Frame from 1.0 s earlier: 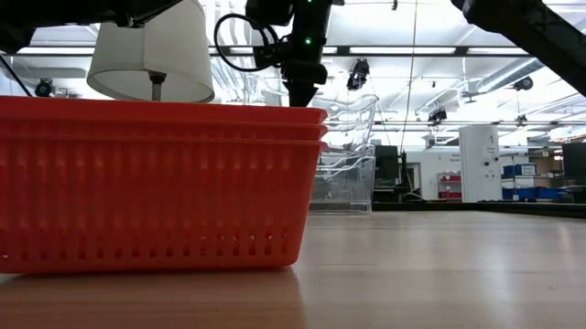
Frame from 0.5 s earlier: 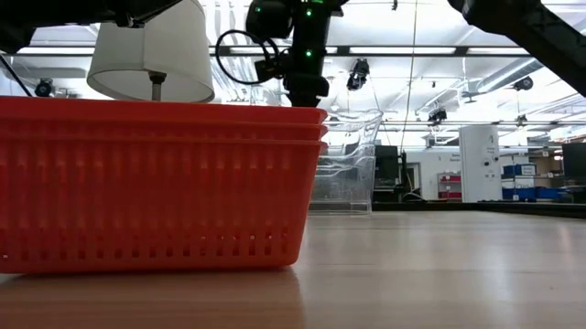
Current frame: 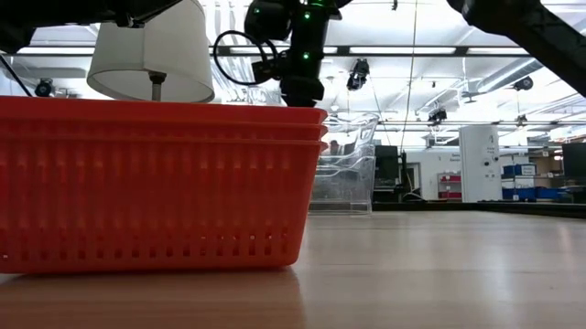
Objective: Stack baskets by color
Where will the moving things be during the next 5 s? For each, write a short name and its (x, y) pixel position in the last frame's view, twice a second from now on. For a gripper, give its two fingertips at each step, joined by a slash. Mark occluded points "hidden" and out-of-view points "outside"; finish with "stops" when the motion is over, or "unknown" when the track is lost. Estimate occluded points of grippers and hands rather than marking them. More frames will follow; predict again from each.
clear plastic basket: (299, 146) (298, 158) (297, 167) (297, 167) (293, 168) stops
robot's left gripper: outside outside outside outside outside outside (188, 21)/(187, 20) (125, 52)/(122, 50) (112, 23)/(109, 21) (101, 38)/(98, 36) (103, 43)/(100, 42)
robot's right gripper: (291, 138)/(291, 138) (295, 140)/(295, 138) (288, 128)/(289, 127) (244, 129)/(244, 129) (237, 139)/(237, 139) (243, 152)/(243, 152) (271, 114)/(271, 114) (354, 102)/(354, 102) (411, 101)/(411, 101) (437, 87)/(437, 87) (445, 75)/(445, 75)

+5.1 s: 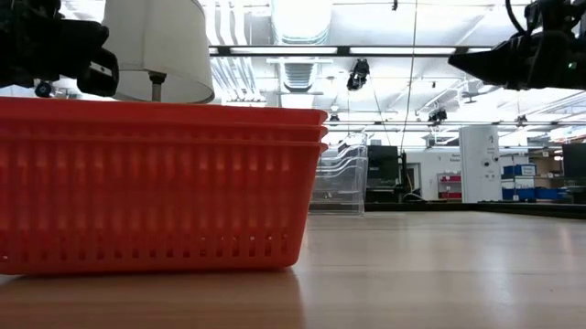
robot's right gripper: (447, 72)/(447, 72) (453, 86)/(453, 86) (452, 101)/(452, 101) stops

